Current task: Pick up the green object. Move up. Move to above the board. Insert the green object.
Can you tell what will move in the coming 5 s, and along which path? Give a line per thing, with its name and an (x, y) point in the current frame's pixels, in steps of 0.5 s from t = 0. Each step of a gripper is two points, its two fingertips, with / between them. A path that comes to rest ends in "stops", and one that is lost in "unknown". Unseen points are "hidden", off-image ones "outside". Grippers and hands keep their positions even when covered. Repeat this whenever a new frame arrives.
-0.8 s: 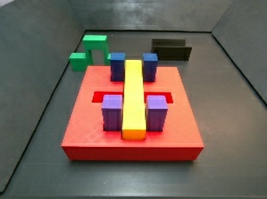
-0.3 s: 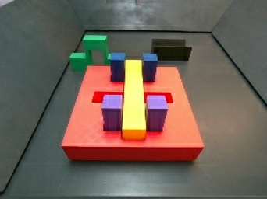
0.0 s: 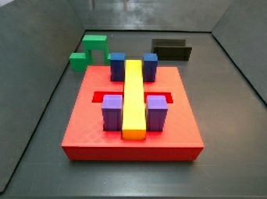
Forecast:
green arch-shaped block: (96, 55) (96, 55) (96, 55) (96, 55) (96, 55) (96, 55) (95, 55) (92, 55) (91, 55) (93, 49) (88, 23)
gripper: (123, 9)/(92, 9) (114, 18)/(82, 17) (110, 29)/(79, 27) (108, 36)/(78, 34) (107, 44)/(78, 42) (107, 47)/(78, 45) (99, 46)/(86, 45) (99, 46)/(86, 46) (98, 47)/(85, 46) (99, 46)/(86, 45) (98, 18)/(83, 17)

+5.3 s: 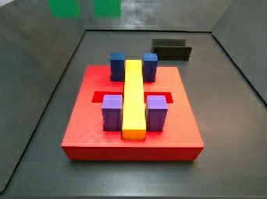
green arch-shaped block: (84, 1) (101, 1) (119, 0) (128, 5) (126, 18) (127, 35) (130, 55) (133, 68) (135, 71) (134, 76) (133, 82)
gripper: outside outside outside outside outside (142, 24)/(118, 22) (143, 44)/(119, 42) (145, 54)/(122, 53) (147, 56)/(125, 55) (145, 64)/(124, 63) (145, 70)/(125, 69)

